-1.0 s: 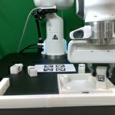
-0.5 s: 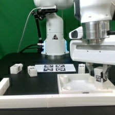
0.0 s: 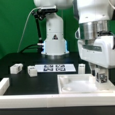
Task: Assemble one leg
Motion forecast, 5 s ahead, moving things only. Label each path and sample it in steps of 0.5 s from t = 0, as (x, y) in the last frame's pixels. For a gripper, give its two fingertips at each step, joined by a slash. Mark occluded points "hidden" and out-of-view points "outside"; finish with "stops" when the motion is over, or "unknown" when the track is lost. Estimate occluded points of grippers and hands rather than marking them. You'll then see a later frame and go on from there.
white square table leg with tags: (102, 79) (102, 79) (103, 80) (103, 80) (103, 80) (103, 80) (103, 80) (101, 80) (100, 80) (100, 79) (99, 79)
white square tabletop: (84, 86) (85, 86) (85, 86) (85, 86) (85, 86) (85, 86) (85, 86) (84, 86) (84, 86) (83, 86) (82, 85)
gripper: (96, 76)/(100, 78) (100, 76)/(98, 78) (101, 76)/(98, 79) (101, 75)/(99, 80) (96, 74)/(107, 78) (93, 75)/(112, 77) (92, 76)/(112, 77) (97, 76)/(107, 77) (97, 76)/(105, 77) (100, 76)/(104, 78) (104, 76)/(103, 78)

